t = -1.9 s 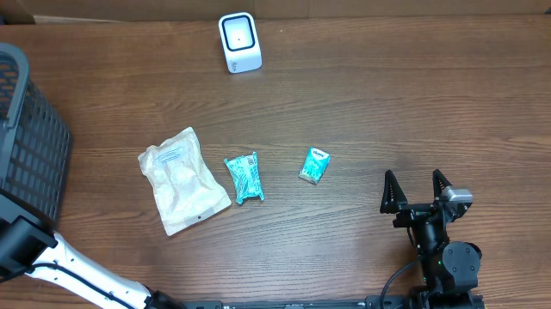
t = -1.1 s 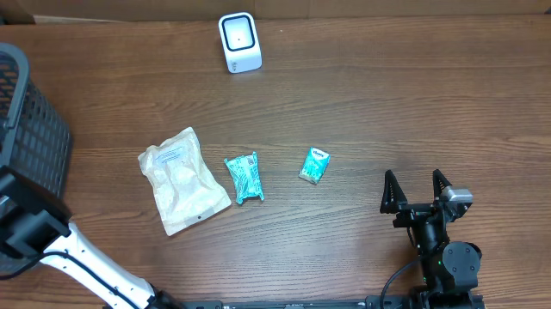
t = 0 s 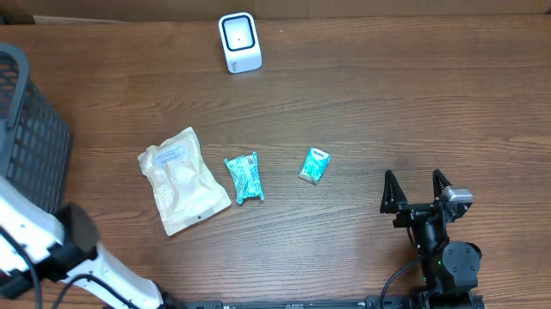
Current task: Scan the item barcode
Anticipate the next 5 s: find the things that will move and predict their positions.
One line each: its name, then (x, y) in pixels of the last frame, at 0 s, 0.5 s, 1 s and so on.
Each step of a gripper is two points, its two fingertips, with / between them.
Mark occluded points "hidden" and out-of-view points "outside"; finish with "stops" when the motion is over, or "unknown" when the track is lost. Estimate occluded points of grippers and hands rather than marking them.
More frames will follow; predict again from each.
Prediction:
orange tissue pack: hidden (250, 105) (271, 135) (288, 164) stops
grey plastic basket: (28, 158) (28, 158) (28, 158) (28, 158) (28, 158) (28, 158) (28, 158) (28, 158) (28, 178) stops
robot's left gripper: outside (212, 62)/(212, 62) (307, 130)/(307, 130) (280, 139)/(302, 140) (171, 93)/(212, 82) outside outside outside outside outside outside

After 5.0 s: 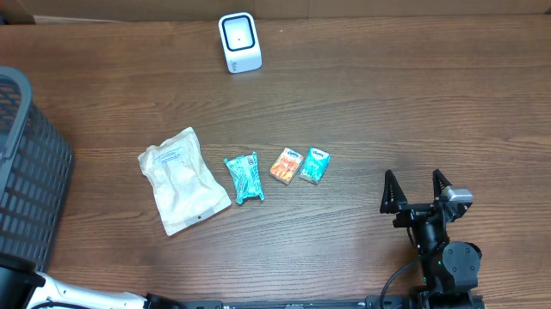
robot's left gripper: outside outside outside outside outside outside outside outside outside outside (89, 47)/(113, 38)

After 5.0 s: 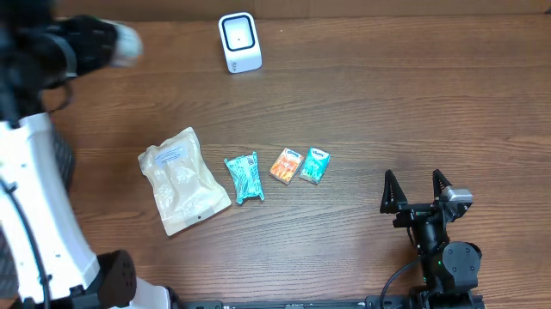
jar with green lid: (121, 45) (252, 98) (304, 130) (346, 155) stops
robot's left gripper: (89, 47)/(113, 38) (235, 88)/(254, 87) (320, 124)/(337, 130) (334, 142)/(355, 152) (327, 138)/(359, 151) (216, 61)/(264, 62) (100, 79)/(149, 63) (72, 94)/(121, 76) stops
robot's right gripper: (390, 174)/(433, 171) (390, 174)/(433, 171) (390, 174)/(433, 171) (390, 174)/(433, 171) (390, 174)/(433, 171) (390, 174)/(433, 171) (390, 173)/(433, 171) (383, 176)/(424, 170) (378, 163)/(421, 156) (362, 122)/(402, 120) (330, 145)/(366, 149)

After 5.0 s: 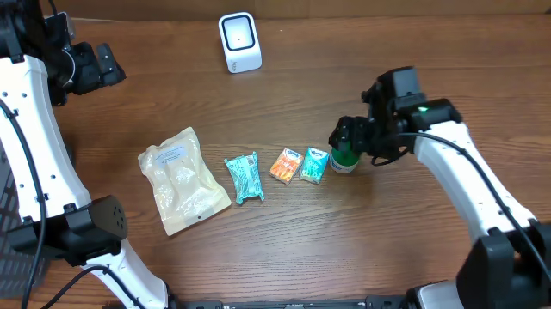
robot's right gripper: (330, 145)/(366, 149) (333, 152)/(365, 155) (338, 156)/(359, 150) (337, 154)/(365, 135) (334, 140)/(372, 140) (332, 150)/(367, 134) (331, 158)/(360, 138) (334, 159)/(359, 142) (333, 162)/(359, 144) (335, 159)/(359, 143) (339, 157)/(356, 145)

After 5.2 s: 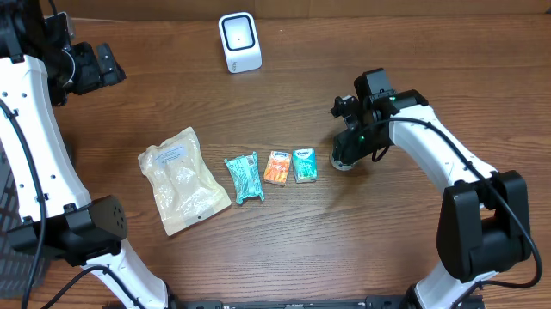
jar with green lid: (346, 152) (306, 122) (274, 97) (271, 76) (263, 8) (254, 25) (249, 36) (255, 29) (252, 30) (246, 37) (249, 50)
robot's right gripper: (339, 155)/(357, 145) (292, 108)/(304, 102) (281, 98)/(288, 93) (264, 77)/(285, 67) (256, 16)/outside (249, 44)/(259, 27) (246, 48)/(254, 30) (257, 45)/(264, 28) (254, 46)/(260, 28) (249, 53)/(254, 35) (247, 67)/(254, 35)

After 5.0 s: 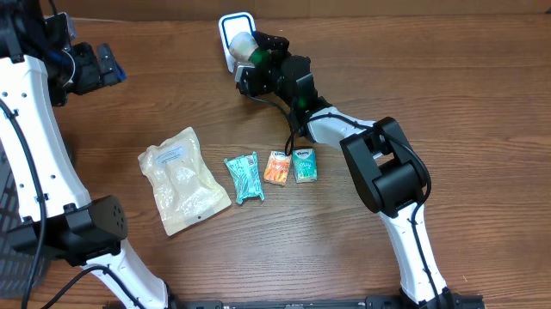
jar with green lid: (249, 50) (266, 69) (275, 82) (275, 82) (275, 82) (279, 83) (303, 85) (327, 88) (358, 103) (397, 137) (405, 144)
robot's right gripper: (247, 67)/(254, 35) (245, 48)/(263, 17) (266, 36)/(303, 15) (255, 69)/(291, 54) (261, 73)/(296, 62) (260, 72)/(295, 62) (268, 78)/(287, 72) (280, 82)/(300, 76) (380, 98)/(405, 101) (394, 130)/(426, 139) (362, 99)/(395, 109)

